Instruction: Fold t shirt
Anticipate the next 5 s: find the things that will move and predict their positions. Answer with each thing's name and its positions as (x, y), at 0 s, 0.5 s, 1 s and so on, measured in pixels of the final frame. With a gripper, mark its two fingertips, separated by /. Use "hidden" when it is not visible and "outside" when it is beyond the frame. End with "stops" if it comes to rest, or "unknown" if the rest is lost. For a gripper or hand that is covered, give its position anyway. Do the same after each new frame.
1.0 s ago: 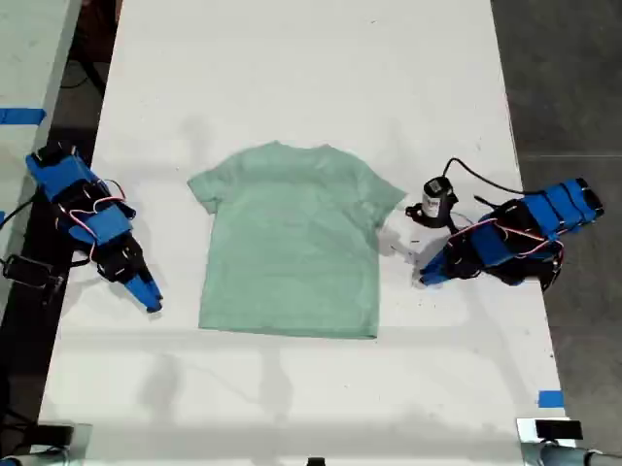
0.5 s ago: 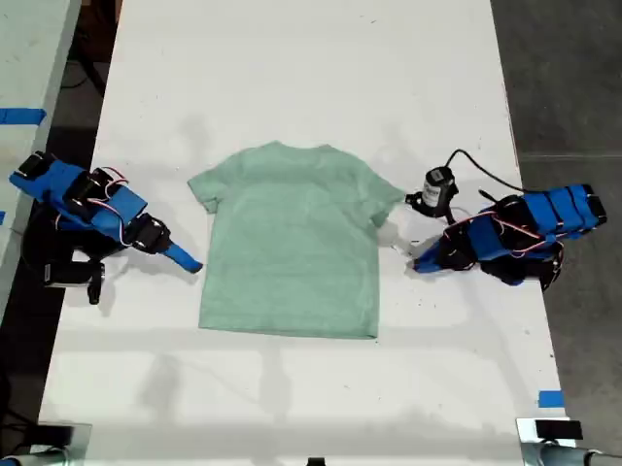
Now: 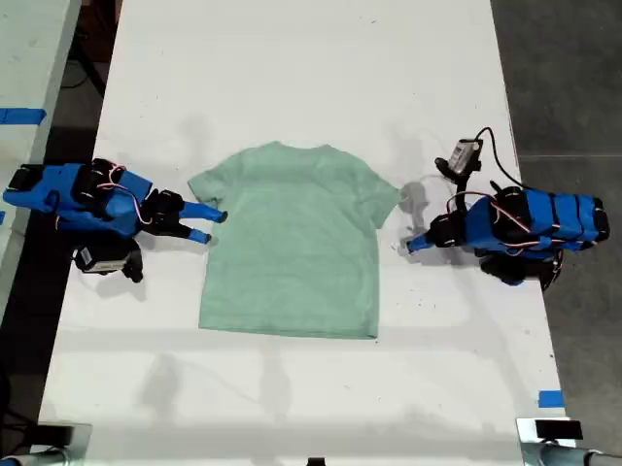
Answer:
robot's left gripper: (212, 242)/(226, 232) (215, 229)/(229, 222) (217, 225)/(229, 218) (217, 225)/(229, 218) (217, 226)/(229, 218) (217, 226)/(229, 218) (217, 226)/(229, 218) (217, 226)/(227, 220) (217, 223)/(221, 221) stops
robot's right gripper: (416, 248)/(413, 248) (420, 236)/(402, 235) (417, 196)/(391, 194) (406, 196)/(396, 195) (384, 172)/(382, 172) (322, 191)/(320, 192) (324, 201)/(296, 205) (405, 207)/(398, 206) (417, 251)/(415, 250) stops

